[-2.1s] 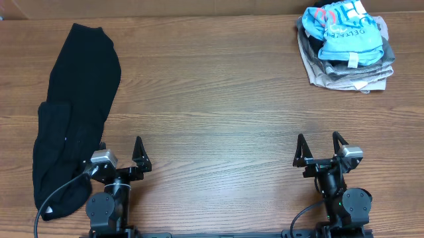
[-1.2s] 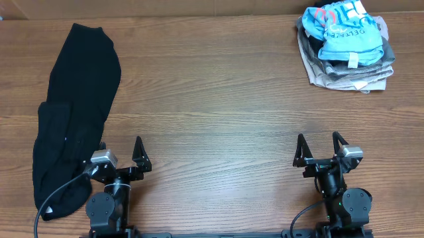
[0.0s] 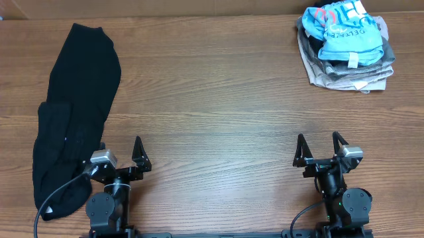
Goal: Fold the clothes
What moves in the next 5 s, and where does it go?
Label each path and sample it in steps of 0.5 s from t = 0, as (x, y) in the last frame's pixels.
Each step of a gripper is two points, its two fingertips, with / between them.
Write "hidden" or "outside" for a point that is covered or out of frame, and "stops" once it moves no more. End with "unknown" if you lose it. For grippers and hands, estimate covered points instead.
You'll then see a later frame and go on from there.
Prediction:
robot's left gripper: (104, 143)/(137, 137) (104, 143)/(137, 137) (101, 142)/(136, 137) (85, 121)/(126, 116) (105, 93)/(141, 93) (102, 96)/(134, 101) (88, 122)/(107, 123) (85, 125)/(105, 124) (87, 124)/(105, 123) (99, 130)/(103, 130) (118, 120)/(118, 120)
robot's right gripper: (301, 135)/(334, 133) (301, 134)/(335, 132) (297, 135)/(330, 130) (300, 111)/(336, 106) (286, 98)/(317, 96) (279, 102)/(305, 102) (277, 105)/(296, 105) (277, 107)/(296, 108) stops

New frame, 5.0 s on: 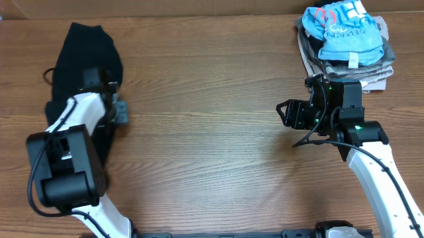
black T-shirt: (81, 117) (170, 110) (181, 109) (180, 109) (180, 109) (180, 109) (179, 101) (180, 86) (187, 85) (193, 89) (194, 91)
robot's left gripper: (118, 120)/(118, 120) (205, 88)/(208, 88) (171, 77)/(191, 82) (162, 90)/(178, 95) (169, 100)/(170, 100) (164, 91)/(165, 91) (160, 83)/(160, 83) (168, 12)/(168, 12) (208, 31)/(208, 31) (211, 44)/(211, 44) (216, 46)/(216, 46)
robot's right gripper: (278, 108)/(295, 109) (278, 108)/(294, 109) (277, 108)/(296, 109) (277, 108)/(296, 109) (277, 108)/(296, 109) (277, 108)/(296, 110) (277, 111)/(294, 112) (257, 119)/(272, 118) (240, 96)/(255, 88) (221, 84)/(238, 72) (217, 70)/(218, 70)

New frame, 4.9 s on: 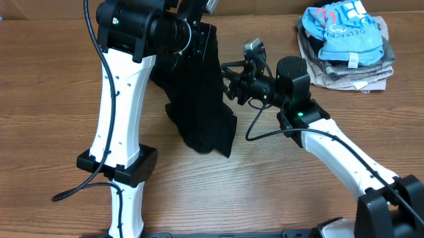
black T-shirt: (193, 89) (199, 99) (219, 103) (239, 108) (254, 111) (254, 111) (254, 111) (245, 101) (229, 84) (207, 76) (195, 164)
robot's left gripper: (215, 46)/(215, 46) (206, 42)/(207, 42) (179, 38)/(186, 41) (172, 68)/(192, 72) (168, 86)/(188, 84) (166, 90)/(183, 86) (172, 89)/(175, 88) (159, 77)/(159, 77) (102, 5)/(102, 5) (29, 6)/(29, 6) outside
robot's right gripper: (213, 74)/(221, 67) (246, 79)/(246, 79) (288, 89)/(288, 89) (332, 93)/(332, 93) (326, 96)/(326, 96) (326, 96)/(326, 96) (326, 96)/(326, 96) (327, 94)/(327, 94) (340, 77)/(340, 77) (378, 82)/(378, 82) (408, 120)/(409, 120)

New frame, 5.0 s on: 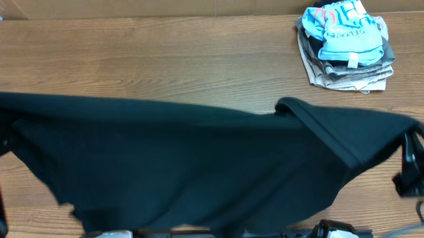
black T-shirt: (195, 164) (192, 119) (196, 112) (197, 110) (197, 110) (197, 110) (197, 110) (196, 101) stops
robot's left gripper: outside (45, 62)/(45, 62) (103, 62)/(103, 62) (109, 56)/(110, 56) (111, 57)/(111, 57) (113, 58)/(113, 58) (113, 60)/(113, 60) (103, 33)/(103, 33) (95, 24)/(110, 20) (122, 43)/(137, 40) (126, 48)/(142, 47)
robot's right gripper: (408, 120)/(409, 120) (310, 58)/(310, 58) (267, 59)/(267, 59) (258, 48)/(273, 50) (240, 71)/(257, 73) (246, 67)/(260, 72) (249, 64)/(249, 65) (256, 30)/(256, 30) (263, 27)/(263, 27) (264, 30)/(264, 30) (265, 32)/(265, 32)

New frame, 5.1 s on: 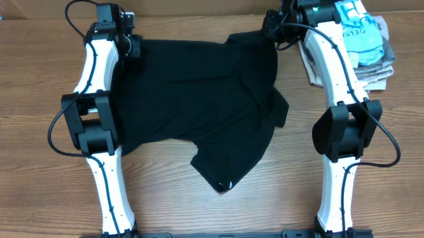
robot's left gripper: (128, 47)/(141, 47) (130, 48)/(139, 48) (130, 52)/(142, 53) (125, 55)/(136, 55) (130, 54)/(131, 54) (121, 30)/(121, 30) (108, 9)/(109, 9) (107, 42)/(107, 42) (110, 66)/(110, 66) (97, 77)/(128, 77) (72, 37)/(112, 34)
robot's right gripper: (265, 32)/(265, 32) (266, 33)/(266, 33) (266, 34)/(266, 34) (266, 34)/(266, 34) (266, 33)/(267, 33) (267, 31)/(267, 31) (271, 23)/(271, 23) (273, 59)/(274, 59) (268, 91)/(268, 91) (259, 104)/(270, 106) (272, 70)/(290, 72)

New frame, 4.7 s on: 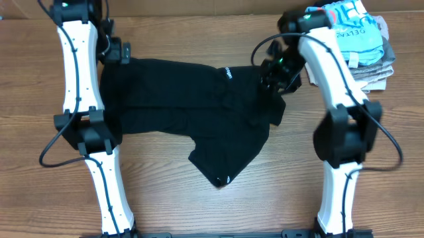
robot's left gripper: (93, 63)/(126, 62) (61, 41)/(106, 37) (84, 104)/(122, 96) (95, 137)/(121, 123) (102, 138)/(116, 129) (108, 137)/(108, 137) (108, 137)/(108, 137) (108, 137)/(109, 137) (107, 146)/(107, 146) (98, 136)/(98, 136) (96, 112)/(97, 112)
robot's right gripper: (259, 90)/(275, 93) (266, 86)/(286, 86) (241, 141)/(261, 143) (238, 158)/(257, 160) (238, 160)/(256, 162) (228, 171)/(246, 172) (218, 185)/(239, 182) (228, 185)/(232, 184) (250, 185)/(250, 185) (261, 142)/(261, 142) (253, 103)/(253, 103)

